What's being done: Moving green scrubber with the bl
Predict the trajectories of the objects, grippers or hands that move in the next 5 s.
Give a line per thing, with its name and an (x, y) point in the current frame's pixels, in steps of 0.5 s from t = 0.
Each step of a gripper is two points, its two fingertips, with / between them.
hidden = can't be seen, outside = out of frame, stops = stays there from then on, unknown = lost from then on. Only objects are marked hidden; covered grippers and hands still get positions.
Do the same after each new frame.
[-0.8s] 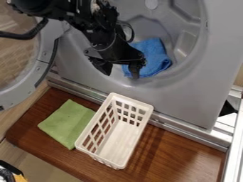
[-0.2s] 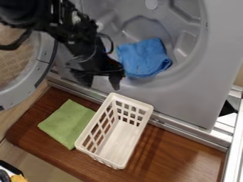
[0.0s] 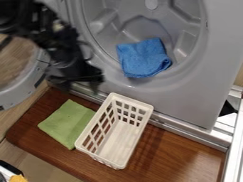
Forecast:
green cloth: (68, 124) (68, 124) (68, 124) (68, 124) (70, 128) (72, 130) (72, 117) (86, 106) (114, 68) (129, 38) (134, 36)
black robot gripper: (66, 91)/(95, 93) (54, 111)/(83, 112) (46, 126)/(75, 126) (48, 134)/(74, 133) (61, 135)/(74, 135) (68, 131)/(74, 131) (66, 116)/(73, 114) (88, 103)/(95, 102) (113, 65)/(120, 64) (127, 33)/(134, 31) (133, 31)/(140, 29)

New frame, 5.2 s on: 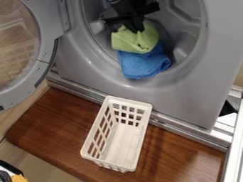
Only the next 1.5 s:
green cloth: (136, 38) (139, 49) (138, 52) (137, 54)
black robot gripper: (136, 33)/(142, 31) (143, 46)/(151, 44) (136, 47)/(152, 43) (128, 48)/(153, 41)

